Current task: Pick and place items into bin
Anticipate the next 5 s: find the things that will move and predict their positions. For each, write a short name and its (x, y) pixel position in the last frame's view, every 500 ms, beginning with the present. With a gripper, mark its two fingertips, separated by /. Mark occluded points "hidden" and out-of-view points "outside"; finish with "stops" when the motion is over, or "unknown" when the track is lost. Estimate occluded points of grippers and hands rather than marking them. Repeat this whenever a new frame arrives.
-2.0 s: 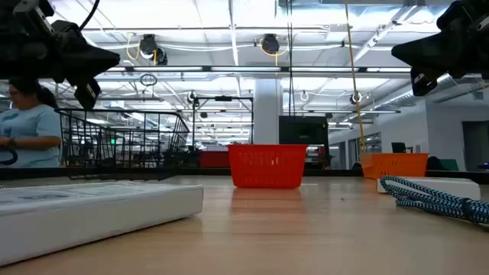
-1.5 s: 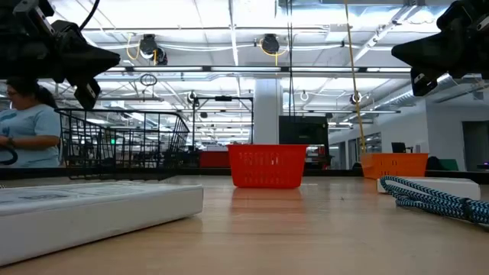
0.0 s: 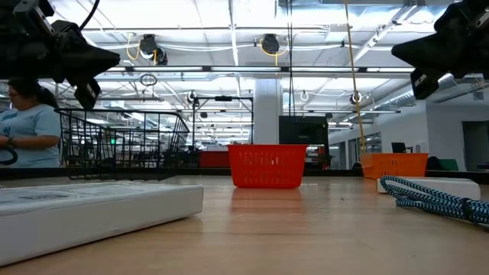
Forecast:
robot's left gripper: (120, 60)/(119, 57) (120, 60)/(119, 57) (130, 67)/(130, 65) (124, 39)/(123, 36) outside outside outside outside outside outside outside
robot's right gripper: (398, 64)/(398, 64) (393, 71)/(393, 71) (385, 69)/(385, 69) (378, 50)/(378, 50) (374, 86)/(374, 86) (374, 89)/(374, 89) (375, 98)/(375, 99) stops

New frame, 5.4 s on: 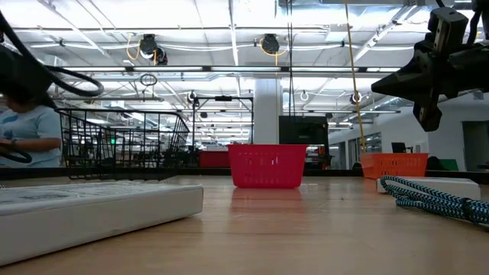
white charger block: hidden hidden (73, 173) (93, 180) (93, 180) (93, 180) (93, 180) (108, 180) (121, 179) (128, 178) (135, 148)
black and white braided cable: (1, 186) (1, 186) (14, 182) stops
robot's left gripper: outside outside (101, 93)/(109, 88) (125, 75)/(136, 63) (88, 147)/(114, 113) (93, 163)/(94, 150) (92, 189)/(83, 188) (110, 186)/(106, 181) (116, 184)/(115, 179) (112, 184)/(120, 177) (118, 156)/(133, 140)
robot's right gripper: (377, 97)/(377, 97) (377, 97)/(377, 97) (376, 99)/(376, 99) (377, 102)/(377, 102) (378, 106)/(378, 106) (380, 113)/(380, 113) (384, 124)/(384, 124) (384, 127)/(384, 127) (385, 128)/(385, 128) stops

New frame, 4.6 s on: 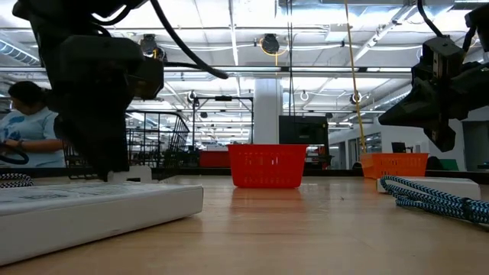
white charger block: (130, 178) (137, 141) (144, 109) (151, 78) (145, 88) (134, 124) (129, 157) (133, 169) stops
robot's left gripper: (110, 185)/(119, 176) (123, 144)/(139, 125) (152, 84)/(171, 63) (155, 70)/(170, 54) (131, 93)/(148, 83) (125, 132)/(144, 127) (118, 162)/(136, 160) (126, 164)/(148, 160) (140, 116)/(159, 103) outside outside
robot's right gripper: (386, 130)/(386, 130) (386, 131)/(386, 131) (386, 131)/(386, 131) (385, 129)/(385, 129) (384, 126)/(384, 126) (384, 126)/(384, 126) (384, 126)/(384, 126) (384, 126)/(384, 126) (375, 93)/(375, 93) (379, 32)/(377, 38) outside

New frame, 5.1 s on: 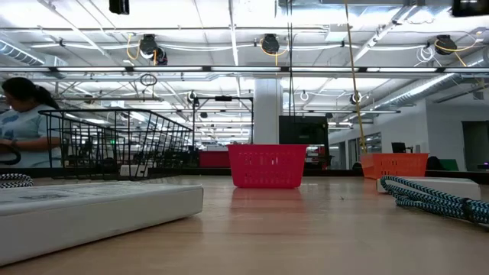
white charger block: hidden hidden hidden hidden hidden hidden (313, 48) (245, 38) (240, 55) (273, 91) (273, 126)
robot's right gripper: outside outside outside outside outside (417, 68)/(428, 88) (299, 52)/(306, 67) (231, 26)/(236, 39) (260, 74)/(266, 82) (273, 103)/(280, 110) (268, 149)/(275, 154)

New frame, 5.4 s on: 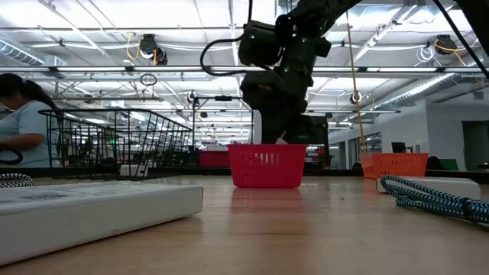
white charger block: (134, 170) (134, 170) (134, 170) (134, 170) (134, 170) (134, 170) (134, 170) (134, 170) (135, 170) (136, 169) (139, 154)
white charger block: (273, 154) (267, 168) stops
robot's left gripper: outside outside outside (151, 18)/(158, 5) (138, 84)/(139, 80) (148, 120)/(144, 117) (124, 157)/(119, 155) (136, 167)/(131, 168) (136, 178)/(131, 181) (138, 179)/(135, 181) (139, 165)/(138, 167)
robot's right gripper: (268, 157)/(275, 161) (262, 153)/(268, 159) (265, 106)/(272, 117) (285, 52)/(290, 64) (327, 64)/(331, 78) (353, 72)/(359, 89) (354, 68)/(359, 84) (354, 67)/(360, 84) (353, 67)/(360, 84) (347, 62)/(355, 79) (347, 62)/(354, 79)

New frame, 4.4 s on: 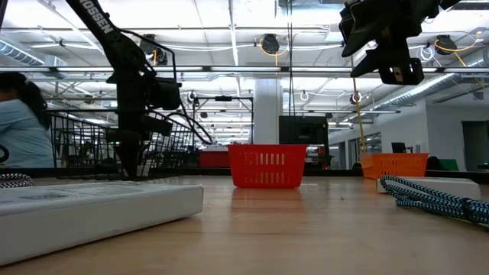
white charger block: (136, 170) (134, 166) (159, 106) (205, 53) (250, 71) (258, 132) (255, 166) (254, 171) stops
blue braided cable: (443, 203) (443, 203) (443, 203) (443, 203) (443, 203) (443, 203) (443, 203) (443, 203) (443, 203) (443, 203) (403, 141)
robot's left gripper: (138, 178)/(135, 181) (135, 172)/(134, 174) (153, 116)/(156, 115) (209, 57)/(214, 46) (258, 78)/(266, 64) (259, 141)/(271, 134) (265, 142)/(275, 134) (252, 45)/(258, 35) (225, 25)/(230, 16) (219, 30)/(224, 21) (217, 31)/(222, 22)
robot's right gripper: (348, 62)/(355, 79) (347, 62)/(355, 79) (342, 66)/(349, 82) (336, 70)/(344, 84) (340, 61)/(347, 77) (344, 53)/(351, 69) (347, 50)/(353, 64) (391, 28)/(400, 49) (383, 96)/(448, 150) (398, 193)/(457, 227) (409, 209)/(411, 210)

